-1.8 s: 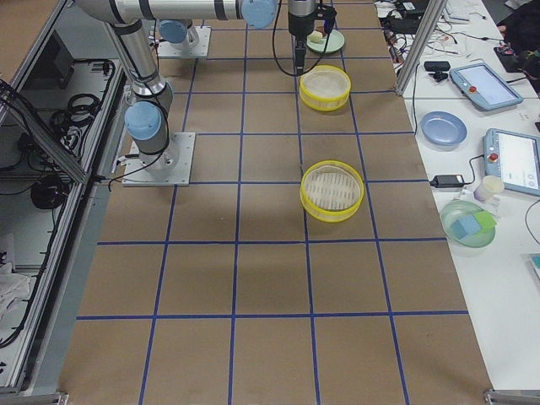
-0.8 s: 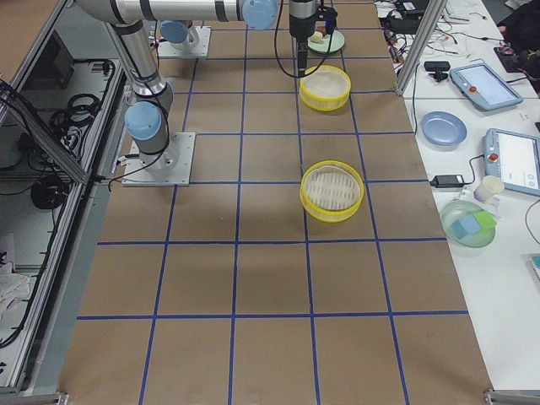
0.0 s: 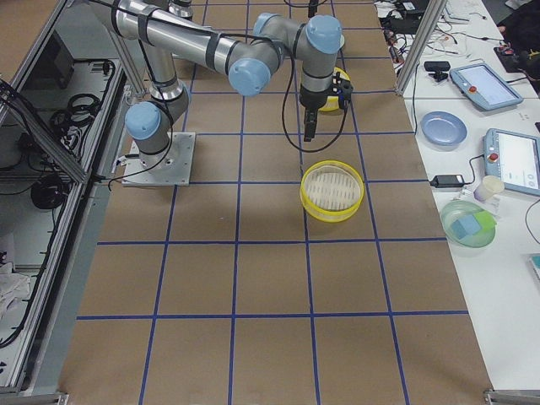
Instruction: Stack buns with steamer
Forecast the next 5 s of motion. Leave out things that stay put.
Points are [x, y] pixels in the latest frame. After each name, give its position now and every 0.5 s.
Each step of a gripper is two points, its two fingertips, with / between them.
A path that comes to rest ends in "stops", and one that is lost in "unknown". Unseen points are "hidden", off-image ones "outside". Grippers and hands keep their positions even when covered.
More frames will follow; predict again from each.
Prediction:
yellow steamer basket: [332, 191] [332, 191] [332, 191] [332, 191] [332, 191] [332, 191] [332, 189] [332, 179] [334, 145] [336, 111] [334, 85]
white bun: hidden hidden hidden [327, 33] [327, 44] [328, 56] [328, 67] [327, 75] hidden hidden hidden
robot's left gripper: [317, 18]/[314, 29] [318, 29]/[315, 38] [315, 37]/[314, 40] [325, 33]/[325, 34] [337, 40]/[337, 40] [334, 62]/[334, 62] [327, 62]/[333, 64] [328, 42]/[333, 49] [327, 20]/[328, 32] [322, 21]/[323, 33] [320, 26]/[321, 37]
robot's right gripper: [310, 129]/[308, 152] [317, 179]/[318, 203] [327, 200]/[330, 224] [335, 208]/[338, 228] [338, 206]/[341, 223] [336, 208]/[339, 221] [336, 213]/[337, 217] [340, 204]/[340, 206] [346, 170]/[346, 172] [347, 130]/[347, 131] [335, 98]/[335, 99]

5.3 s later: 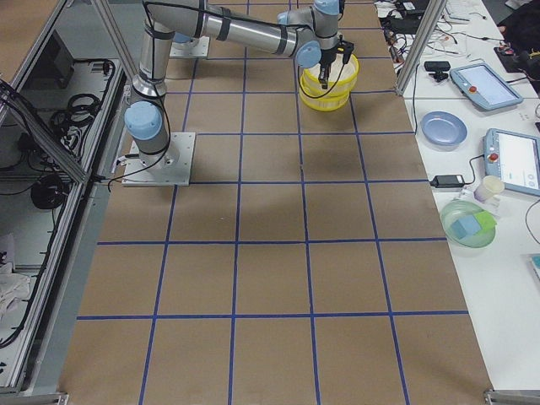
robot's left gripper: [320, 29]/[321, 38] [323, 31]/[323, 32] [328, 23]/[329, 24] [329, 24]/[330, 24] [329, 32]/[330, 33] [328, 44]/[330, 44] [327, 46]/[332, 46] [323, 40]/[337, 39] [321, 29]/[335, 30] [315, 6]/[322, 12] outside
robot's right gripper: [326, 88]/[326, 90] [323, 89]/[322, 90] [322, 91]/[321, 92] [321, 91]/[320, 93] [321, 91]/[320, 93] [321, 91]/[320, 93] [321, 89]/[319, 94] [327, 76]/[324, 86] [326, 53]/[324, 68] [296, 38]/[296, 53] [291, 48]/[293, 62]

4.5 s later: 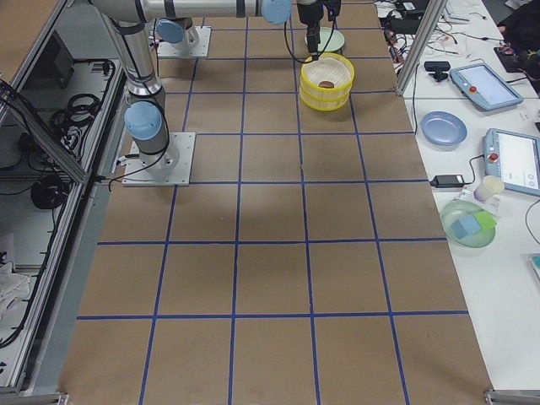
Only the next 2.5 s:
robot's left gripper: [315, 7]/[323, 13] outside outside stops
robot's right gripper: [297, 38]/[297, 53] [291, 47]/[293, 61] [300, 51]/[302, 66] [300, 51]/[302, 67] [295, 52]/[297, 68] [294, 51]/[295, 68]

